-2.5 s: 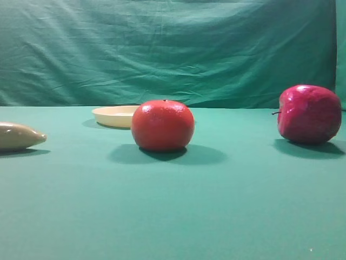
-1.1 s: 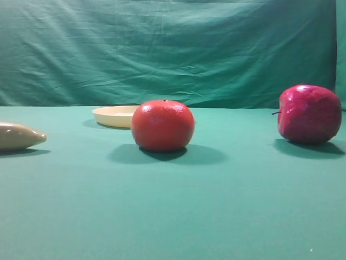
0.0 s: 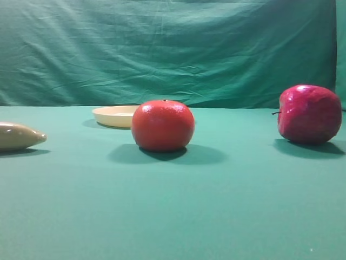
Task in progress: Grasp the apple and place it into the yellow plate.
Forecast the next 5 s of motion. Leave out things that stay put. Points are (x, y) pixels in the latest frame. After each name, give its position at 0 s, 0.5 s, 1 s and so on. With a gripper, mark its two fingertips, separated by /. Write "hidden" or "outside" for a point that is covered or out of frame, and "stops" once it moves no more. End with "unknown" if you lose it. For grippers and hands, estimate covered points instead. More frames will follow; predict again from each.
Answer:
dark red apple: (310, 114) (310, 114) (310, 114) (310, 114) (310, 114) (302, 102) (284, 75) (266, 47) (228, 60) (188, 79) (148, 98)
black robot gripper: outside outside outside outside outside (279, 60)/(336, 58) (260, 56)/(313, 53) (241, 52)/(291, 49) (213, 53)/(258, 49) (185, 54)/(224, 48) (156, 56)/(190, 48)

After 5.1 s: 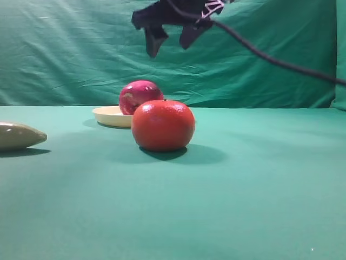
dark red apple: (141, 101) (133, 100) (124, 100) (119, 100) stops

